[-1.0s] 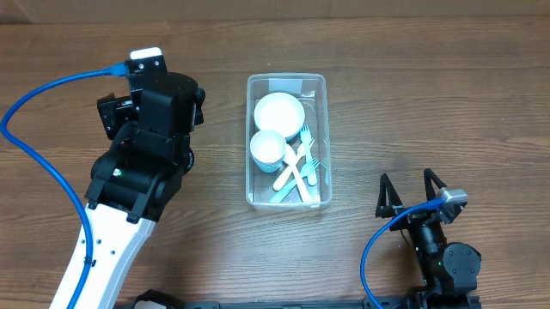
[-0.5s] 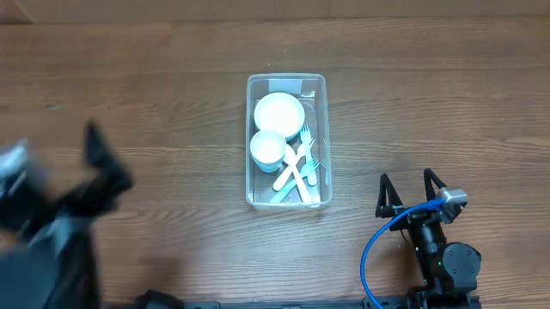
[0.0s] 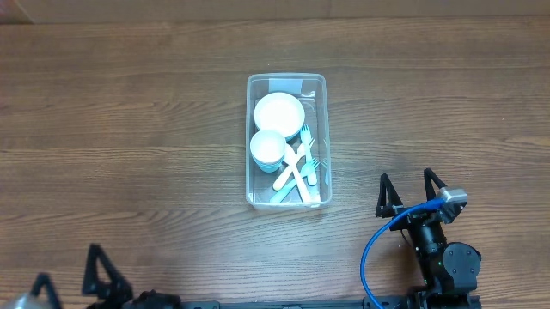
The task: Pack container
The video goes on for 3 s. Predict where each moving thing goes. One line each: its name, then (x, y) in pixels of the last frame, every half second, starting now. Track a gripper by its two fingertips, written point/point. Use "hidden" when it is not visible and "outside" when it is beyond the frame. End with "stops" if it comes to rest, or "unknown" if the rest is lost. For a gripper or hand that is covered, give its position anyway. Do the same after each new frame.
robot's left gripper: (45, 273)/(93, 244) (134, 176)/(179, 171) (148, 180)/(195, 182) stops

